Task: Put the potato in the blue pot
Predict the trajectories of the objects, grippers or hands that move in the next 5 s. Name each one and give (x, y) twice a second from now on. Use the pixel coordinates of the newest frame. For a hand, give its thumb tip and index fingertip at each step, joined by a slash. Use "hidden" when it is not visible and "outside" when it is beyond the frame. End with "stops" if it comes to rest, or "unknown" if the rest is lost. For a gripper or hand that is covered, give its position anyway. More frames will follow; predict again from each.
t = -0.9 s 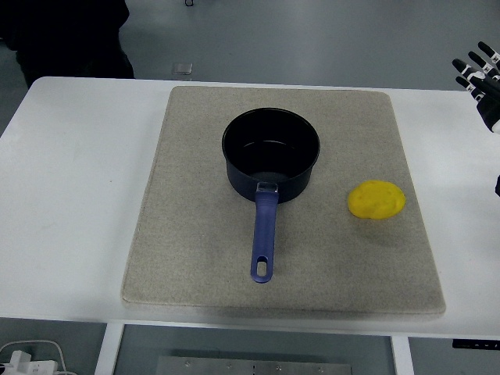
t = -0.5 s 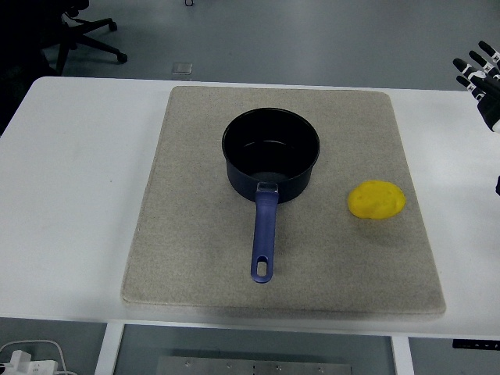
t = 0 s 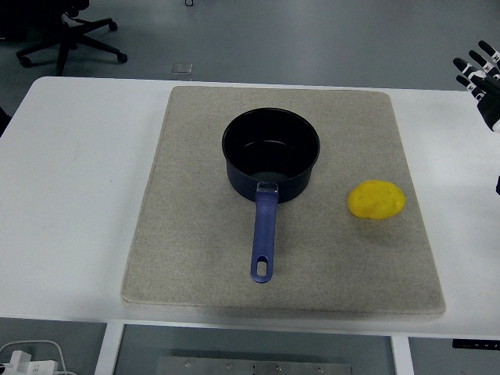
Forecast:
five-fingered robot hand: (455, 60)/(480, 43) (472, 41)/(494, 29) (475, 39)/(496, 24) (467, 54)/(489, 27) (459, 98)/(479, 50) (453, 150)/(459, 89) (423, 199)/(409, 137) (395, 217)/(374, 159) (381, 219)/(358, 164) (379, 223)/(353, 170) (383, 228)/(358, 184)

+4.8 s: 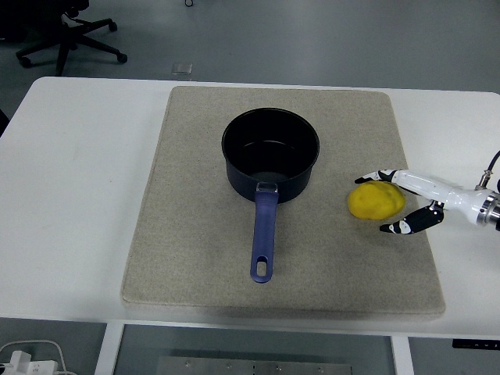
yellow potato: (377, 200) (383, 205) (388, 194) (417, 131) (419, 94) (344, 98) (271, 107) (274, 115) (266, 137) (263, 143) (262, 144)
five-fingered robot hand: (381, 228)/(356, 181) (386, 227)/(362, 190) (391, 216)/(367, 178) (416, 156)/(394, 114) (416, 121)/(395, 76) (345, 123)/(320, 81) (277, 131)/(248, 92) (279, 137)/(252, 100) (282, 146)/(251, 95) (307, 117)/(288, 58) (345, 79)/(344, 17)

